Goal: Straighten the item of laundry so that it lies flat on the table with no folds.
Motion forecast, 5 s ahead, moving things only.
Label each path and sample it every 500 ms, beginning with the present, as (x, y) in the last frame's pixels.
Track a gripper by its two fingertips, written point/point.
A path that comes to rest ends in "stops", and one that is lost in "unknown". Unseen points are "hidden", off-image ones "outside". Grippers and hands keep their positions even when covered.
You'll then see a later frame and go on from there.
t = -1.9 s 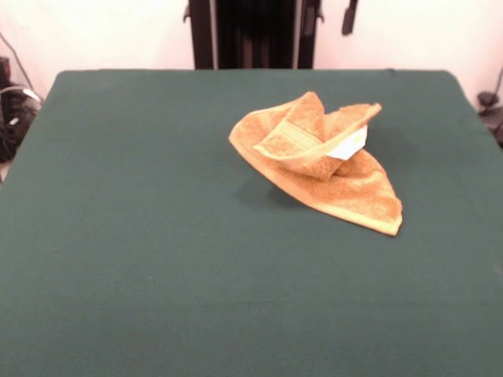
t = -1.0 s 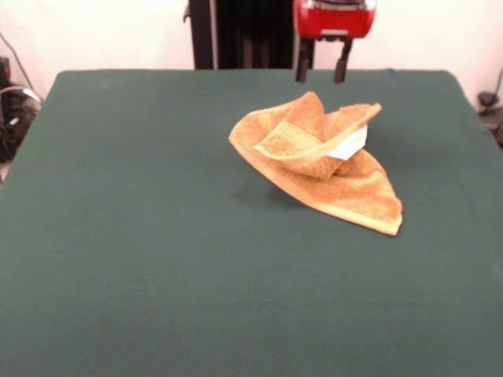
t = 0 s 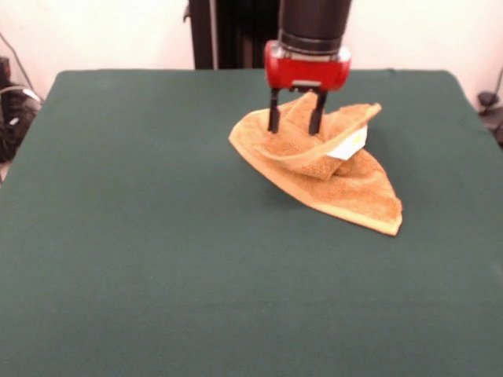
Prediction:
gripper: (317, 130)/(288, 128) (294, 144)/(265, 142) (294, 143)/(265, 141) (273, 138)/(243, 135) (256, 141)/(227, 137) (276, 142)/(246, 141) (298, 132)/(265, 135) (308, 138)/(277, 143) (313, 140)/(283, 145) (306, 136)/(275, 141) (305, 139)/(276, 144)

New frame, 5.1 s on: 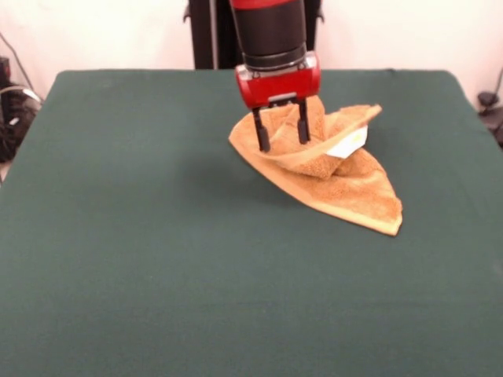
gripper: (306, 142)/(277, 147) (301, 144)/(273, 150) (276, 142)/(247, 147) (273, 153)/(244, 157) (290, 160)/(263, 166) (277, 163)/(274, 163) (274, 162)/(274, 162) (278, 155)/(278, 155) (282, 145)/(282, 145) (263, 149)/(254, 149) (278, 148)/(244, 150)

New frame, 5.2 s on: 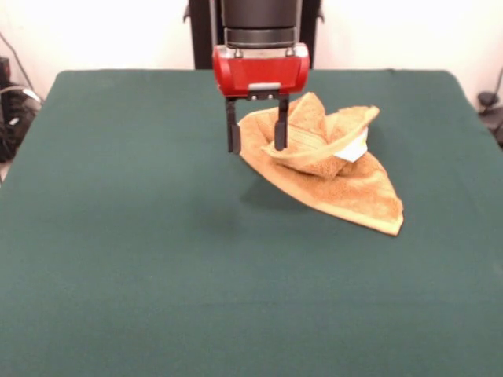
orange towel: (323, 159) (323, 159) (323, 158) (326, 156) (333, 149) (341, 145) (343, 141) (334, 130) (316, 116) stops
gripper: (280, 148)/(246, 151) (281, 156)/(249, 159) (287, 174)/(257, 179) (305, 172)/(278, 179) (335, 153)/(308, 164) (356, 143)/(330, 155) (380, 152)/(354, 163) (355, 129)/(330, 138) (307, 75)/(282, 79) (294, 74)/(268, 76) (301, 122)/(275, 123)

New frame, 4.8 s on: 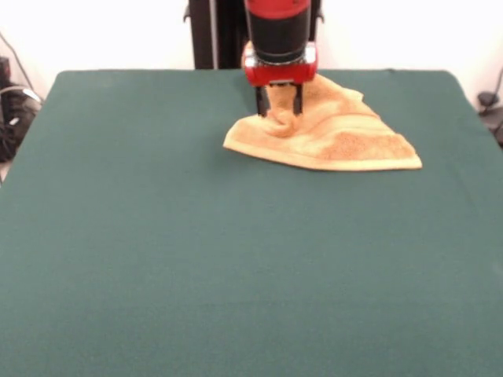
orange towel: (314, 119) (314, 119) (315, 120) (315, 121) (315, 121) (314, 122) (308, 129) (295, 147) (285, 164) (285, 176) (299, 188)
gripper: (298, 107)/(272, 109) (309, 117)/(283, 117) (314, 142)/(288, 142) (312, 149)/(287, 148) (312, 149)/(286, 149) (310, 149)/(284, 149) (303, 155)/(277, 155) (283, 183)/(255, 182) (266, 211)/(236, 209) (265, 223)/(235, 221) (294, 240)/(263, 238)

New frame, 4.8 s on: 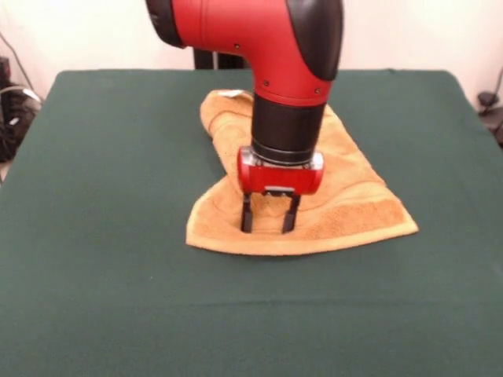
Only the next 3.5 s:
orange towel: (288, 182) (316, 196) (347, 201) (376, 201) (377, 180) (367, 163) (357, 158) (330, 157)
gripper: (284, 234)/(253, 232) (339, 257)/(306, 253) (384, 273)/(350, 268) (445, 253)/(411, 246) (469, 210)/(438, 200) (436, 179)/(408, 167) (388, 150)/(364, 138) (322, 160)/(300, 147)

